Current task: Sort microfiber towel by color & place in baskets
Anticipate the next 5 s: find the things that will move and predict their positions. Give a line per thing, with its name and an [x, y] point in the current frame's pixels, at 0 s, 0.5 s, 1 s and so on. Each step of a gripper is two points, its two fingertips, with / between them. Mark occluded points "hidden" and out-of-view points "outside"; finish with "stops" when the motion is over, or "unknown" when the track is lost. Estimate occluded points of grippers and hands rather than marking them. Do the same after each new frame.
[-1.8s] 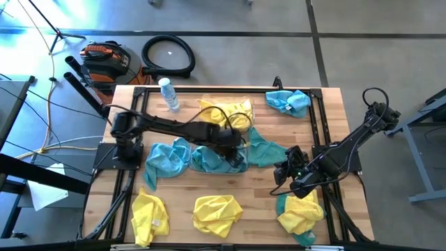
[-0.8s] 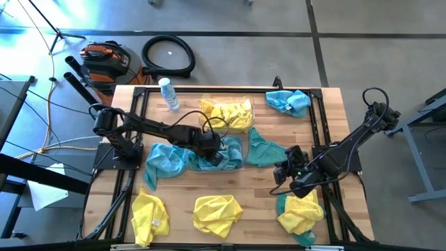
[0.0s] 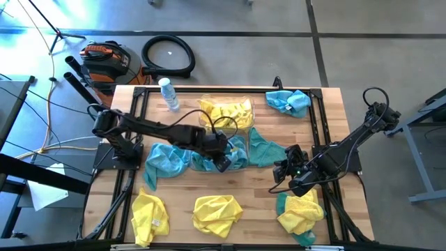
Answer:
teal towel: [295, 219] [295, 219] [295, 219] [295, 219] [295, 219] [295, 219] [295, 219] [295, 219] [295, 219] [291, 216] [285, 212]
robot's left gripper: [223, 158]/[225, 160] [212, 154]/[215, 157] [207, 176]/[210, 179] [195, 200]/[197, 203] [185, 206]/[186, 210] [173, 200]/[174, 204] [168, 189]/[169, 193] [169, 186]/[169, 190] [171, 183]/[171, 186] [172, 174]/[173, 178] [172, 173]/[172, 176]
robot's right gripper: [274, 163]/[274, 163] [275, 164]/[275, 164] [275, 165]/[275, 165] [262, 177]/[264, 172] [261, 190]/[263, 184] [282, 213]/[288, 209] [294, 214]/[300, 211] [296, 213]/[297, 213] [299, 216]/[299, 216] [290, 197]/[290, 197] [295, 207]/[295, 207]

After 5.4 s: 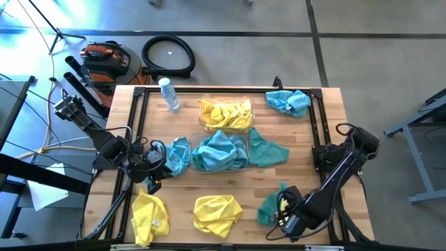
yellow towel: [292, 208] [292, 208] [292, 207] [286, 201] [254, 164] [230, 121] [222, 110] [219, 112] stops
robot's left gripper: [172, 173]/[172, 176] [172, 173]/[172, 177] [172, 174]/[172, 177] [171, 174]/[171, 178] [172, 169]/[172, 172] [174, 158]/[175, 161] [176, 143]/[178, 146] [176, 141]/[178, 143] [176, 141]/[178, 143] [176, 141]/[178, 143] [175, 150]/[177, 152]
robot's right gripper: [292, 212]/[292, 212] [290, 214]/[293, 213] [291, 218]/[292, 218] [296, 208]/[296, 208] [260, 167]/[260, 167] [234, 113]/[234, 113] [236, 108]/[236, 108] [231, 123]/[231, 123] [229, 121]/[232, 120] [230, 114]/[234, 112] [246, 121]/[248, 119]

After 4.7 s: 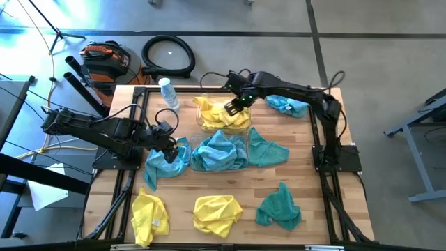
light blue towel: [167, 160] [167, 160] [167, 160] [167, 160] [166, 161] [164, 163] [186, 161] [207, 143] [208, 140] [204, 149] [209, 150]
robot's left gripper: [176, 145]/[178, 147] [175, 153]/[176, 156] [175, 155]/[177, 158] [169, 156]/[173, 162] [164, 164]/[169, 169] [163, 166]/[163, 166] [180, 154]/[180, 154] [207, 145]/[207, 145] [197, 153]/[197, 153] [200, 144]/[200, 144] [201, 156]/[201, 156]
robot's right gripper: [236, 108]/[240, 106] [254, 132]/[254, 132] [269, 154]/[270, 154] [271, 163]/[271, 163] [273, 166]/[273, 166] [273, 165]/[273, 165] [273, 166]/[273, 165] stops

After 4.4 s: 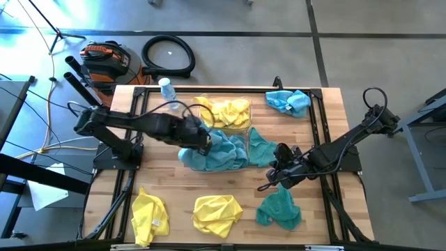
light blue towel: [222, 150] [225, 150] [227, 150] [230, 150] stops
light blue towel: [203, 149] [208, 150] [213, 151] [217, 151] stops
yellow towel with white tag: [149, 217] [149, 217] [149, 217] [149, 217] [149, 217] [149, 217] [150, 218] [152, 220] [151, 222] [155, 217] [166, 202]
robot's left gripper: [199, 141]/[199, 141] [201, 154]/[201, 154] [203, 159]/[203, 159] [208, 157]/[210, 160] [209, 153]/[211, 156] [202, 161]/[204, 165] [171, 183]/[174, 186] [158, 205]/[161, 207] [155, 213]/[162, 215] [154, 216]/[158, 218] [164, 206]/[164, 206]

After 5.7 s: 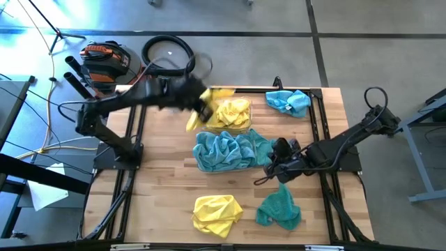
yellow towel with white tag: [207, 106] [210, 108] [214, 110] [216, 110] stops
robot's left gripper: [206, 104]/[206, 104] [211, 103]/[211, 103] [212, 114]/[212, 115] [213, 111]/[215, 114] [211, 105]/[213, 108] [210, 111]/[212, 115] [201, 137]/[203, 141] [181, 154]/[183, 158] [176, 162]/[178, 166] stops
robot's right gripper: [267, 155]/[267, 155] [266, 142]/[266, 142] [267, 135]/[267, 135] [267, 133]/[267, 133] [273, 135]/[273, 135] [278, 144]/[278, 144] [275, 152]/[275, 152] [283, 170]/[283, 170] [288, 193]/[293, 191] [277, 207]/[288, 205] [273, 204]/[276, 204]

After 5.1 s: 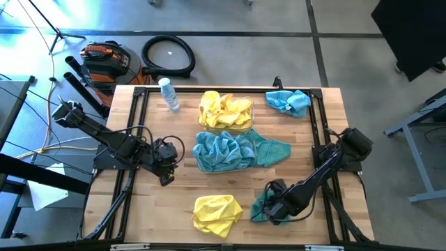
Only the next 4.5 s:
teal towel: [270, 207] [264, 174] [256, 142] [247, 146] [240, 150] [237, 151] [235, 152] [233, 154] stops
robot's left gripper: [177, 162]/[178, 166] [178, 158]/[179, 162] stops
robot's right gripper: [274, 202]/[274, 202] [265, 174]/[265, 174] [255, 139]/[255, 139] [238, 148]/[238, 148] [237, 156]/[237, 156] [238, 157]/[238, 157] [237, 162]/[239, 158] stops

